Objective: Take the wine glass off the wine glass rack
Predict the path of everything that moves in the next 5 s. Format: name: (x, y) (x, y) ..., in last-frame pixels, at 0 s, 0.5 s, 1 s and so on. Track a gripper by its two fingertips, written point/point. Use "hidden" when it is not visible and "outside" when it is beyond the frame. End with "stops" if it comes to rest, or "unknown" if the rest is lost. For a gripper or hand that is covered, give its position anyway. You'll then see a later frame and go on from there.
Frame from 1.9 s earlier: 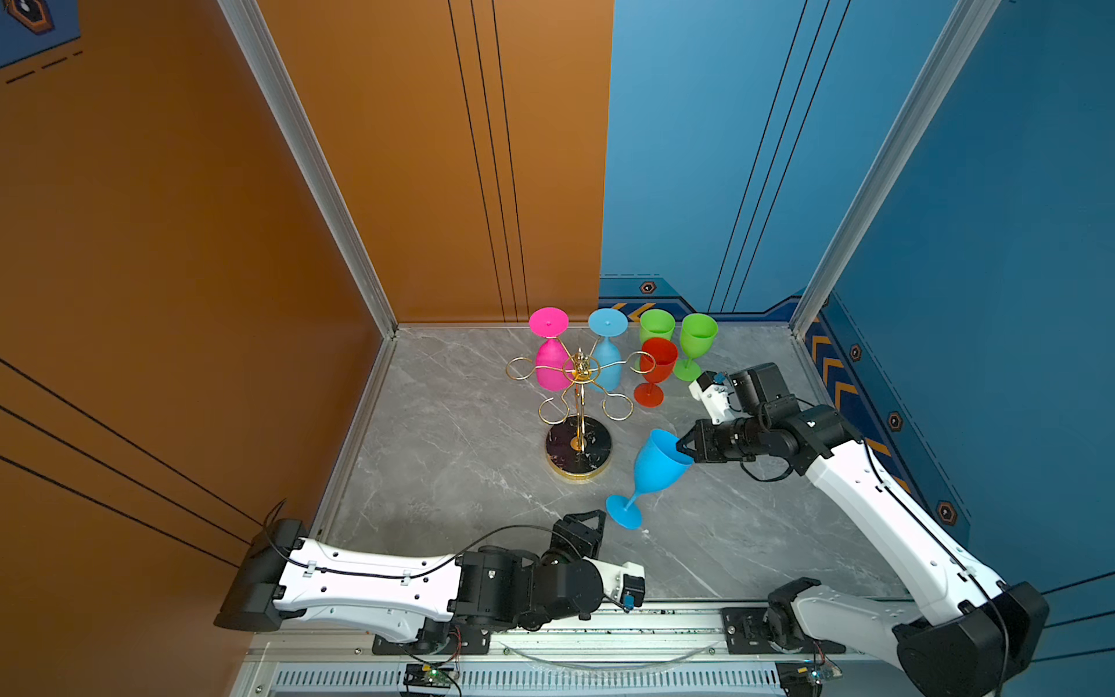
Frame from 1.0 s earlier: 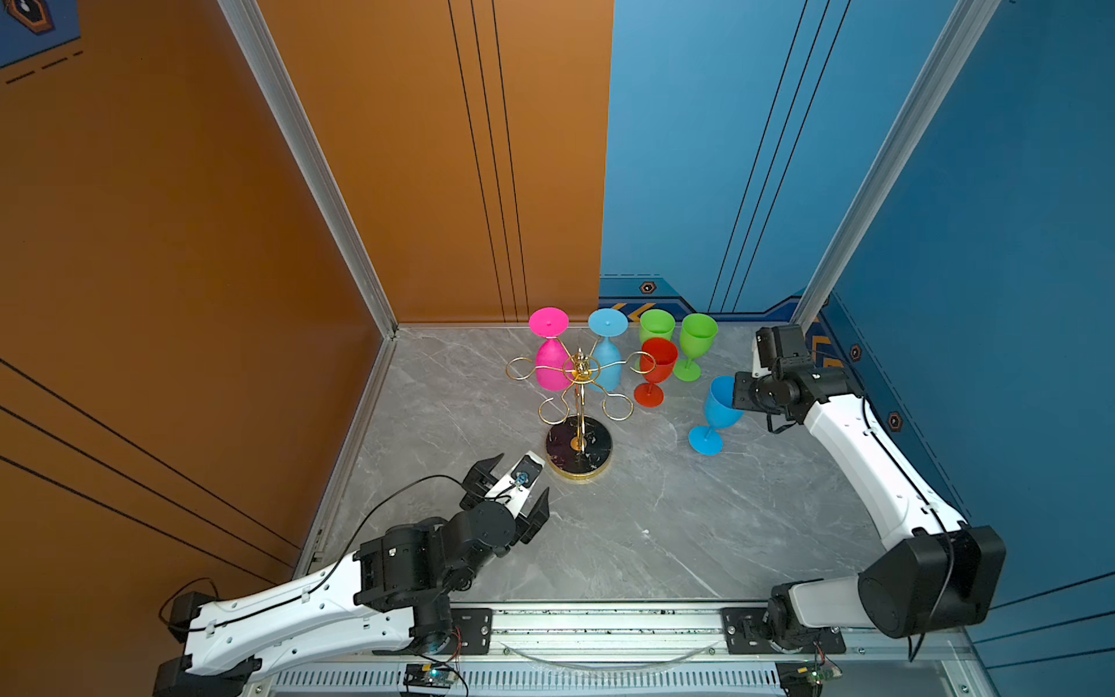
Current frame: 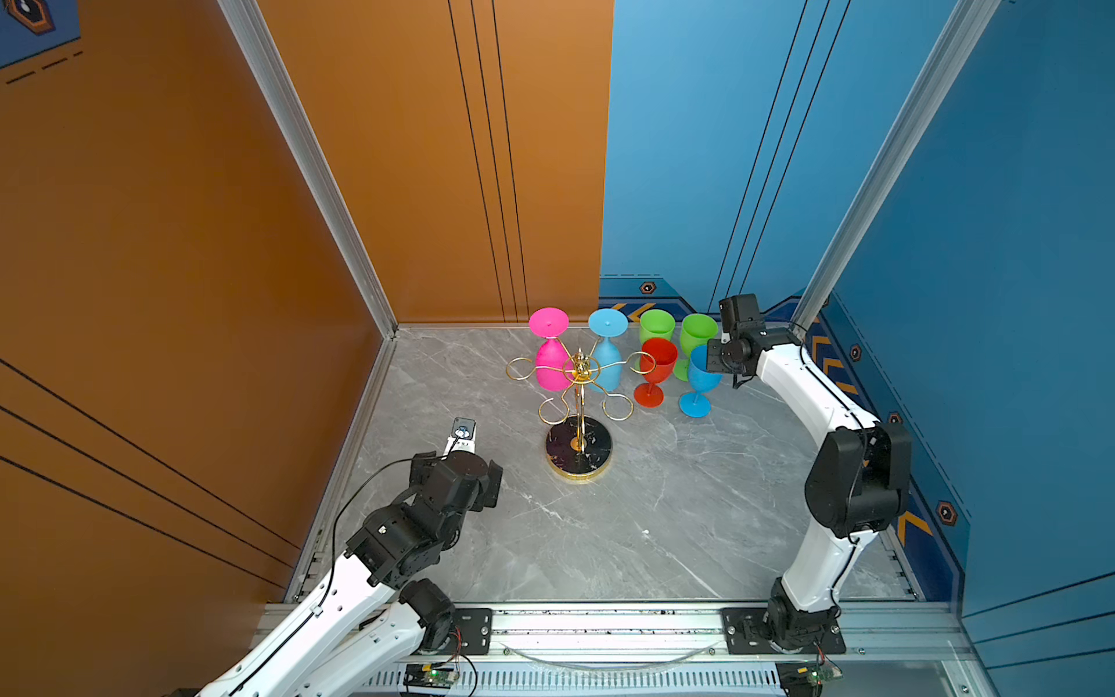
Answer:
robot's right gripper: (725, 359)/(725, 359) (718, 353)/(719, 353) (711, 352)/(721, 353) (701, 333)/(731, 335) (659, 301)/(680, 310) (625, 309)/(638, 318) (617, 317)/(625, 323) (620, 319)/(622, 321) (618, 313)/(618, 314) (614, 318)/(614, 319) (617, 323)/(617, 324)

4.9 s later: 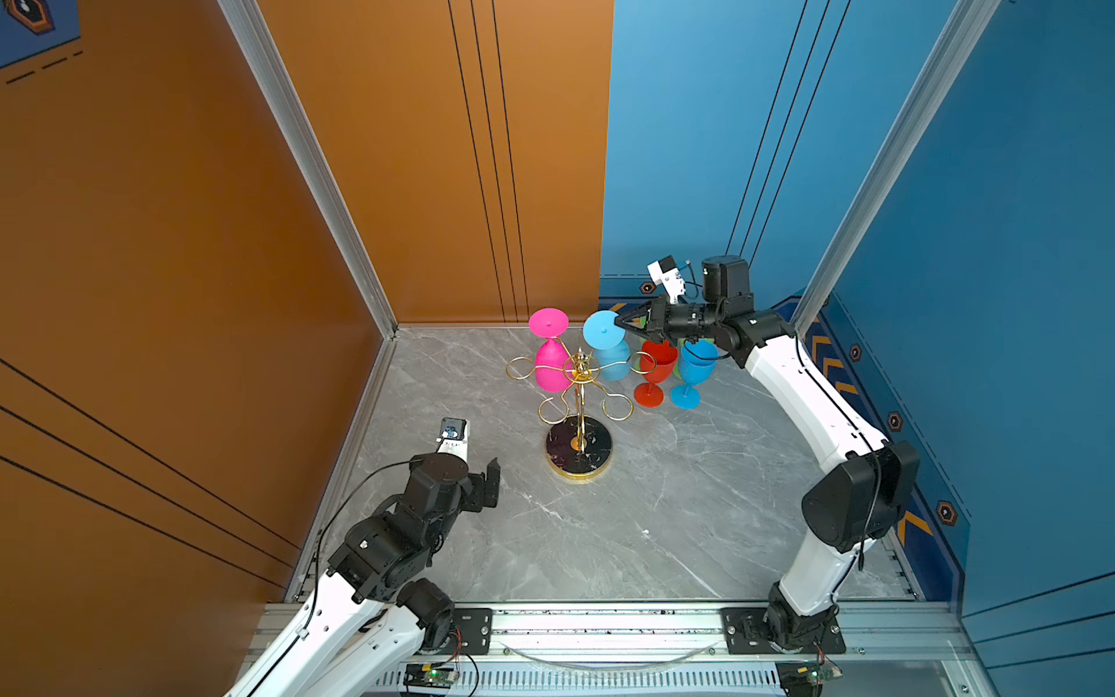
light blue wine glass: (610, 348) (634, 345) (659, 341) (697, 352) (724, 394) (699, 441) (643, 474) (602, 487) (590, 490) (591, 494) (599, 498)
robot's left gripper: (443, 454)/(495, 461) (445, 455)/(496, 462) (454, 454)/(504, 463) (476, 454)/(524, 469) (506, 463)/(547, 483) (539, 475)/(567, 486) (556, 481)/(572, 489) (569, 489)/(576, 496) (577, 497)/(578, 497) (583, 508)/(583, 509) (597, 539)/(597, 541)
robot's right gripper: (617, 321)/(617, 322) (619, 330)/(620, 330) (657, 317)/(657, 317) (711, 317)/(711, 317) (731, 375)/(732, 375) (695, 426)/(695, 427) (641, 461)/(642, 461) (601, 482)/(602, 482) (594, 483)/(595, 483) (607, 475)/(614, 467) (646, 450)/(663, 446)

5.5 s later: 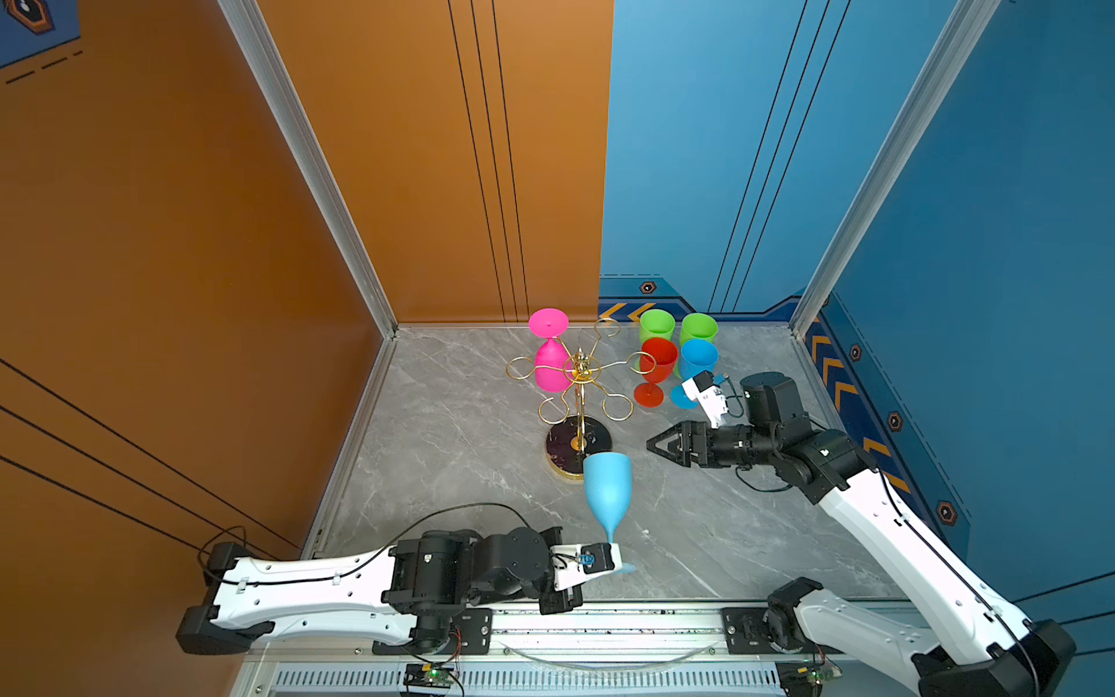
light blue wine glass: (608, 502) (613, 494) (618, 486) (624, 484) (630, 481) (656, 449) (665, 421) (662, 409) stops
robot's left gripper: (606, 562)/(606, 564) (607, 557)/(606, 559) (596, 542)/(596, 543) (586, 535)/(586, 537) (587, 529)/(584, 538) (577, 504)/(588, 534) (545, 481)/(577, 516) (517, 465)/(557, 497) (494, 443)/(539, 470) (487, 414)/(536, 431) (480, 364)/(526, 366)
robot's right gripper: (648, 445)/(668, 448) (645, 439)/(663, 442) (639, 449)/(651, 450) (644, 457)/(645, 457) (651, 457)/(652, 457) (686, 417)/(687, 417) (690, 396)/(691, 395) (681, 382)/(682, 382) (681, 383)/(682, 383) (667, 385)/(695, 381) (674, 370)/(712, 365)

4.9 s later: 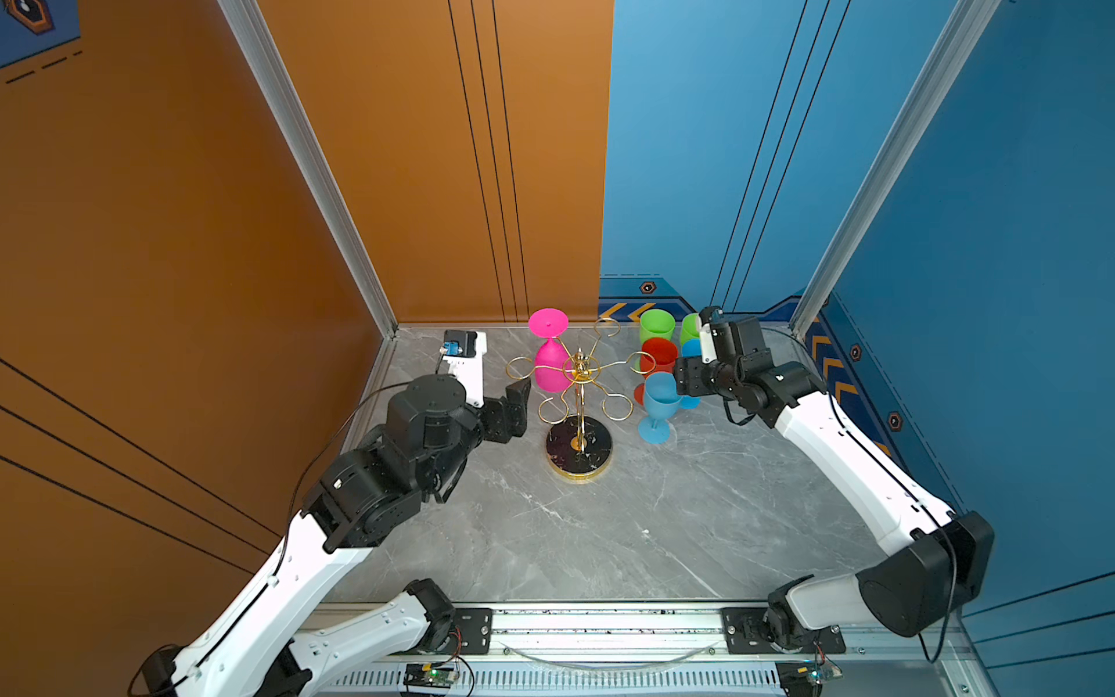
pink wine glass: (552, 354) (552, 354) (552, 354) (552, 354) (545, 349) (533, 342) (540, 346) (558, 344) (549, 322) (489, 320) (455, 382)
robot's left gripper: (481, 376)/(529, 382) (496, 339)/(525, 331) (518, 336)/(540, 327) (527, 330)/(543, 324) (536, 326)/(541, 323) (541, 319)/(542, 318) (546, 325)/(547, 325) (560, 327)/(561, 327) (561, 299)/(562, 298) (492, 294)/(493, 293) (456, 372)/(458, 371)
robot's right gripper: (674, 371)/(712, 366) (669, 392)/(705, 383) (669, 412)/(702, 404) (669, 412)/(701, 406) (668, 415)/(700, 409) (669, 419)/(701, 413) stops

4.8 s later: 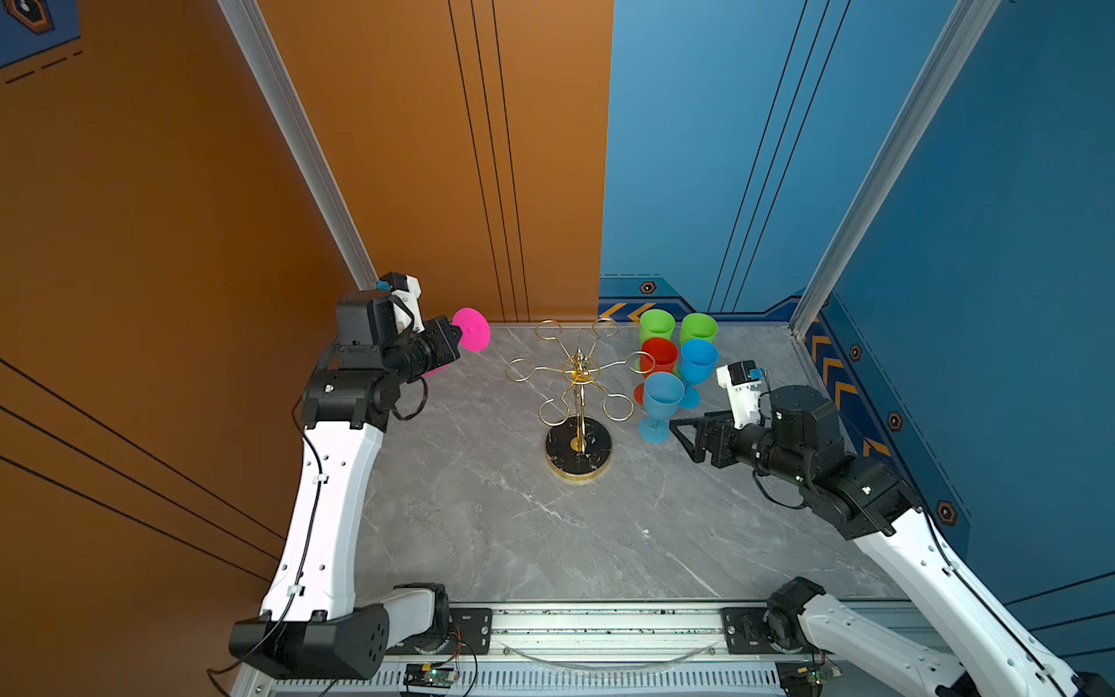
pink wine glass: (444, 343) (470, 441) (558, 507) (628, 523) (644, 491) (650, 474) (656, 462) (692, 457) (716, 435) (708, 409) (701, 408)
robot's left gripper: (459, 331)/(460, 331) (487, 436)/(488, 435) (560, 526)/(561, 527) (638, 570)/(639, 572) (626, 547)/(625, 548) (625, 526)/(625, 527) (630, 512)/(622, 522) (602, 487)/(615, 526) (500, 455)/(550, 481) (431, 457)/(485, 461) (428, 457)/(479, 453)
robot's right gripper: (671, 425)/(703, 418) (669, 432)/(703, 426) (670, 447)/(704, 446) (668, 452)/(699, 455) (664, 447)/(688, 452) (666, 450)/(676, 452) (676, 449)/(678, 449) (715, 446)/(717, 446) (740, 424)/(741, 424) (730, 395)/(731, 395) (717, 394)/(729, 393)

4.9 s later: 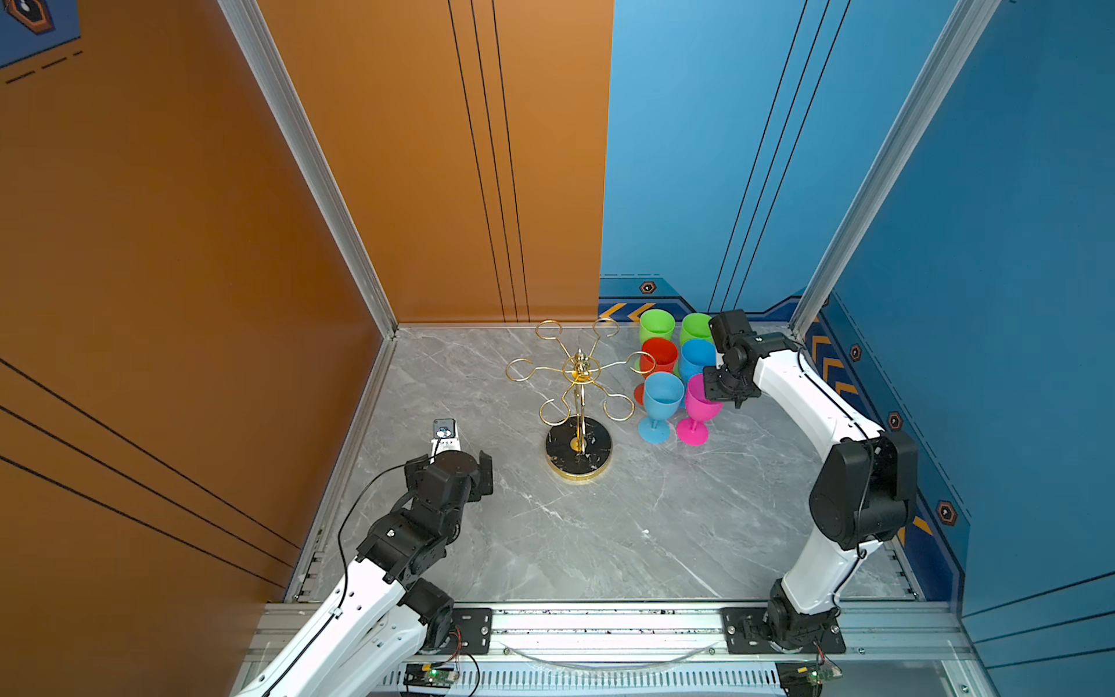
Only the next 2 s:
robot's left gripper: (429, 457)/(480, 454) (424, 440)/(472, 432) (427, 429)/(471, 424) (437, 423)/(479, 421) (435, 420)/(477, 418)
robot's right gripper: (719, 393)/(727, 393) (724, 373)/(757, 374) (753, 394)/(799, 405) (735, 422)/(778, 432) (731, 417)/(774, 425)

